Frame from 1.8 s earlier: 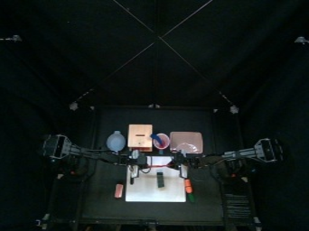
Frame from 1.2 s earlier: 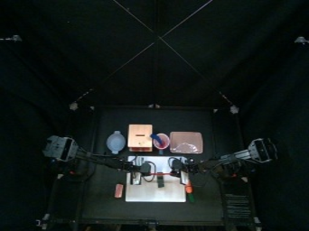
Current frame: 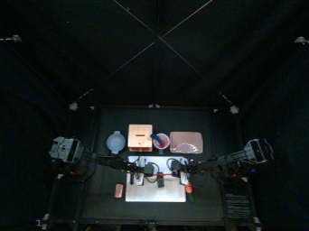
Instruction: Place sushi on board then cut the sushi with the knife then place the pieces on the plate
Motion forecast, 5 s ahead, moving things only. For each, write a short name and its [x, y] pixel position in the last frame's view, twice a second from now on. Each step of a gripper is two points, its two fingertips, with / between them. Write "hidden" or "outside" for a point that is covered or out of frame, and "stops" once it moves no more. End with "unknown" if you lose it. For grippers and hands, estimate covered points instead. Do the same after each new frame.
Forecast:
dark green sushi piece: [160, 175] [160, 174] [160, 172] [159, 169] stops

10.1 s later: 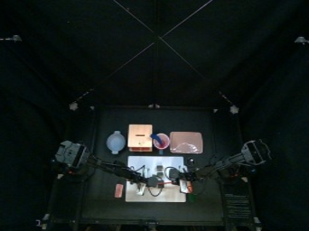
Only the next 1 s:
robot's right gripper: [173, 183]/[173, 180] [172, 186]/[172, 183] [172, 191]/[172, 188]

